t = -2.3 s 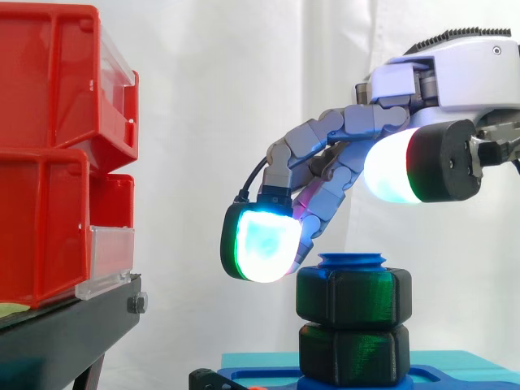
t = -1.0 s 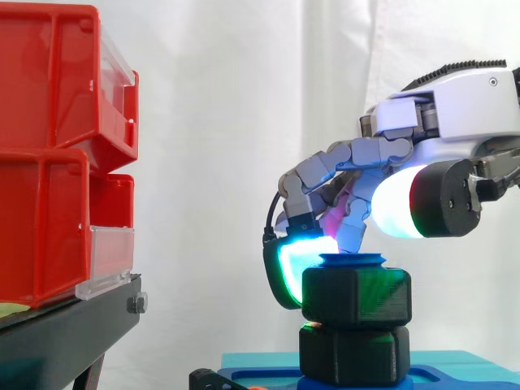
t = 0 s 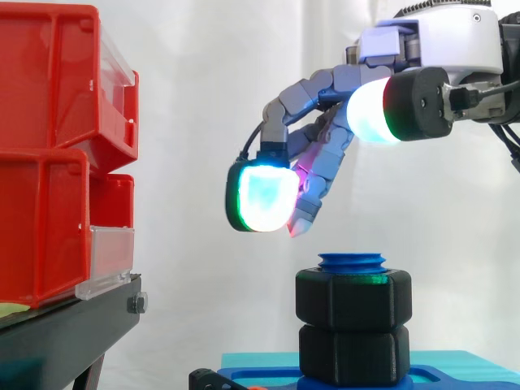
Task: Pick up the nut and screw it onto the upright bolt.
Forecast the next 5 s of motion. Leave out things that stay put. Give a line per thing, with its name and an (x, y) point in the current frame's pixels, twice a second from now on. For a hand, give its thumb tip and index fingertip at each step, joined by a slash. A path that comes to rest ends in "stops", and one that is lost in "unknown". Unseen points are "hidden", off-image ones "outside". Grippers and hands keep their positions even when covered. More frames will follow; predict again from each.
robot hand with glowing fingertips: (352, 115)/(267, 223) (358, 131)/(241, 235) (369, 154)/(235, 257) (383, 186)/(264, 287) (386, 202)/(292, 298) (380, 209)/(317, 301) (374, 205)/(323, 299) (364, 183)/(289, 281) (355, 161)/(255, 264) (346, 158)/(244, 266) (347, 167)/(252, 275)

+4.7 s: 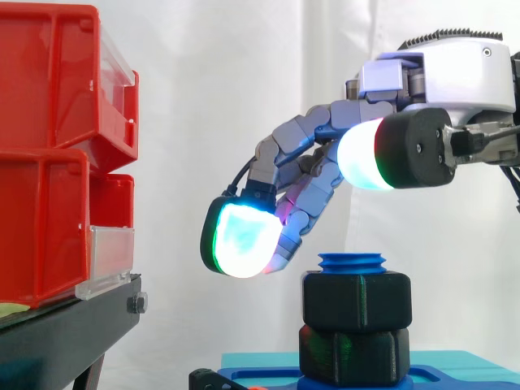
robot hand with glowing fingertips: (343, 158)/(242, 269) (350, 173)/(259, 280) (359, 196)/(277, 294) (361, 210)/(296, 302) (362, 220)/(317, 308) (360, 211)/(312, 300) (356, 186)/(275, 283) (354, 178)/(260, 281) (355, 187)/(277, 287) (358, 204)/(300, 298) (360, 222)/(323, 313)

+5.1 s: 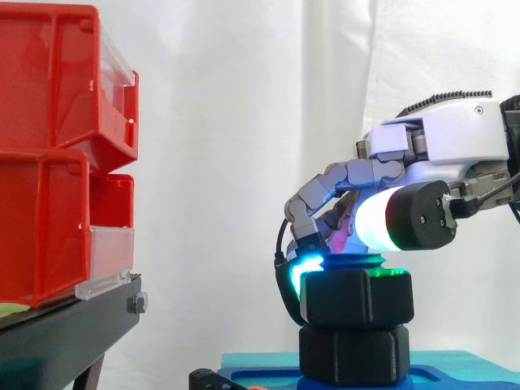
robot hand with glowing fingertips: (360, 224)/(326, 314) (349, 192)/(290, 284) (349, 186)/(283, 284) (351, 181)/(278, 287) (352, 181)/(275, 291) (355, 202)/(284, 298) (356, 212)/(305, 304) (357, 218)/(319, 308) (354, 204)/(293, 295) (347, 176)/(262, 278) (342, 159)/(253, 273)

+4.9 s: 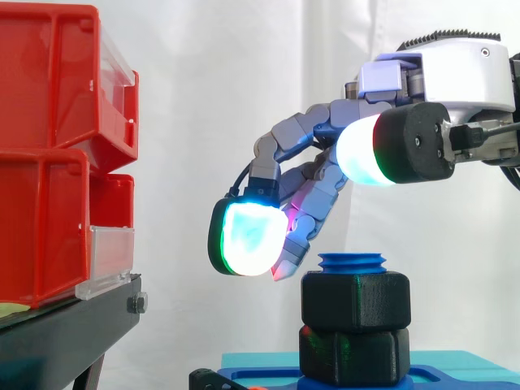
robot hand with glowing fingertips: (341, 154)/(250, 268) (347, 191)/(271, 298) (353, 210)/(287, 307) (355, 219)/(305, 313) (356, 227)/(312, 319) (352, 223)/(304, 320) (352, 217)/(298, 318) (352, 214)/(289, 314) (353, 213)/(280, 309) (354, 211)/(270, 303) (400, 190)/(308, 275)

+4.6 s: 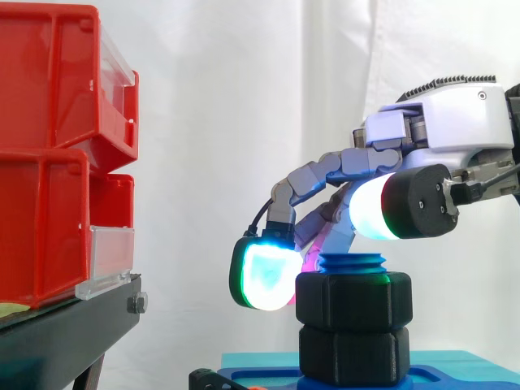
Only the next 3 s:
robot hand with glowing fingertips: (354, 210)/(268, 302) (411, 184)/(318, 268) (468, 158)/(367, 234) (484, 136)/(387, 219) (488, 107)/(394, 202) (472, 77)/(387, 193) (461, 67)/(388, 194)

